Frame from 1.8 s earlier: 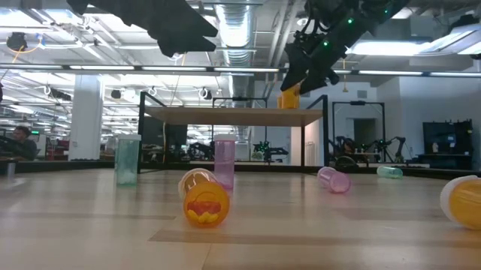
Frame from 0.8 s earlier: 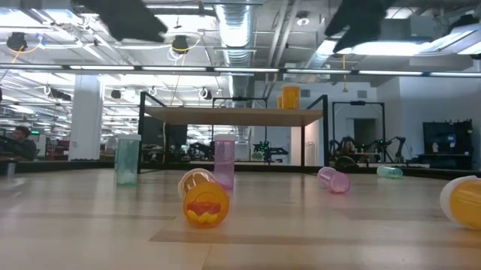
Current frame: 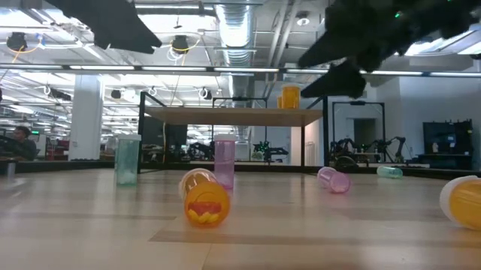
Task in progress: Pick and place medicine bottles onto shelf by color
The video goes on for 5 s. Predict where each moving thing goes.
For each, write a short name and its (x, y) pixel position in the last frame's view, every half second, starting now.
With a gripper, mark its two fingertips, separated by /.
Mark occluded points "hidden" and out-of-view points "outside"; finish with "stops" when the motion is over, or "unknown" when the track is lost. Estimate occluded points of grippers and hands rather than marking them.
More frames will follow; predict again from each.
large green pill bottle: (128, 160) (128, 160) (128, 160) (128, 160) (128, 160) (128, 160) (128, 160) (128, 160) (128, 160) (128, 160) (137, 147)
robot's left gripper: (154, 53)/(160, 48) (177, 30)/(176, 15) (200, 23)/(197, 6) (193, 53)/(183, 46) (142, 115)/(123, 114) (145, 122)/(125, 121) (142, 132)/(124, 130) (140, 132)/(126, 130) (134, 146)/(116, 146) (139, 144)/(125, 144) (142, 135)/(135, 134)
robot's right gripper: (294, 66)/(299, 97) (264, 137)/(278, 157) (250, 98)/(259, 135) outside outside outside outside outside/(299, 0) stops

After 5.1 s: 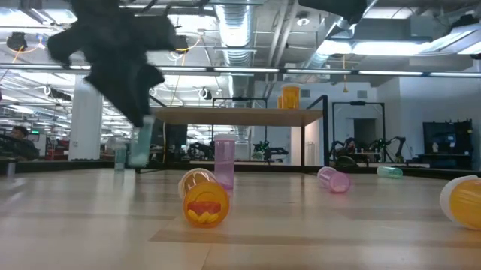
large green pill bottle: (141, 141) (212, 64) (242, 60) (251, 74) (252, 87) (253, 99) (250, 102) stops
robot's left gripper: (149, 124)/(143, 124) (218, 47)/(215, 45) (241, 48)/(240, 47) (251, 84)/(252, 83) (252, 93)/(252, 92) (250, 93)/(251, 92) (248, 97)/(249, 96) (248, 100)/(250, 99) (250, 99)/(253, 97) (235, 74)/(237, 71) (187, 52)/(188, 46)
robot's right gripper: outside/(299, 3) outside/(308, 5) outside/(307, 26) outside/(309, 26) outside/(309, 30) outside/(308, 29) outside/(307, 30) outside/(307, 30) outside/(307, 31) (305, 2)/(309, 35) (304, 10)/(309, 39)

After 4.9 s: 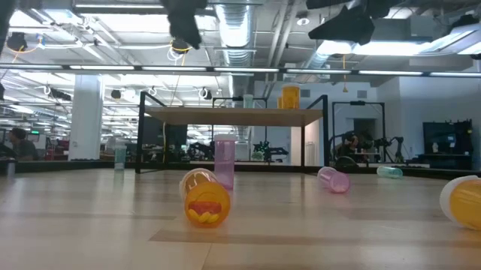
robot's left gripper: (196, 49)/(197, 43) (147, 89)/(147, 87) (119, 126)/(123, 127) (120, 141)/(124, 142) (122, 142)/(127, 142) (124, 134)/(129, 134) (111, 129)/(117, 131) (118, 141)/(123, 141) stops
robot's right gripper: (305, 7)/(309, 37) (303, 12)/(308, 41) (302, 15)/(308, 43) stops

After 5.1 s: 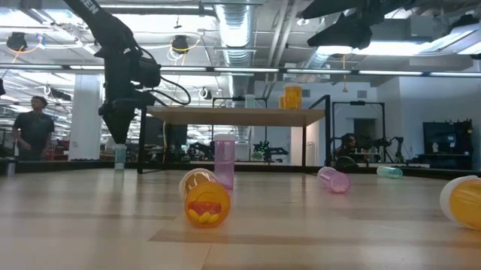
large green pill bottle: (250, 105) (250, 105) (251, 105) (257, 105) (263, 105) stops
green pill bottle with white cap: (120, 157) (131, 163) (139, 167) stops
wooden shelf with black frame: (235, 132) (235, 132) (237, 132) (244, 132) (250, 132) stops
large orange pill bottle: (292, 97) (292, 97) (294, 98) (301, 98) (308, 98) stops
small orange pill bottle: (285, 104) (285, 104) (286, 104) (292, 104) (297, 104) stops
robot's left gripper: (119, 143)/(123, 143) (116, 147)/(119, 148) (118, 146)/(121, 147) (131, 145)/(129, 147) (133, 144)/(133, 146) (124, 145)/(127, 146) (127, 148)/(127, 149) (139, 146)/(137, 148) (143, 151)/(140, 152) (147, 150)/(142, 153) (144, 170)/(140, 174)

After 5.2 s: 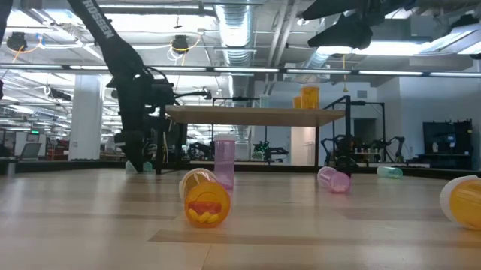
green pill bottle with white cap: (139, 167) (136, 167) (121, 162) (118, 157) (120, 142) (131, 112) (154, 42) hidden hidden hidden hidden
robot's left gripper: (142, 173)/(138, 176) (137, 172)/(136, 173) (122, 163)/(122, 164) (118, 158)/(118, 159) (119, 155)/(119, 156) (130, 119)/(131, 120) (175, 34)/(173, 29) outside outside outside outside
robot's right gripper: (302, 17)/(309, 45) (302, 17)/(309, 45) (302, 17)/(309, 45) (302, 17)/(309, 45) (302, 17)/(309, 45) (302, 16)/(309, 44) outside/(291, 22) outside/(267, 21) (237, 27)/(251, 57) outside/(222, 18) outside

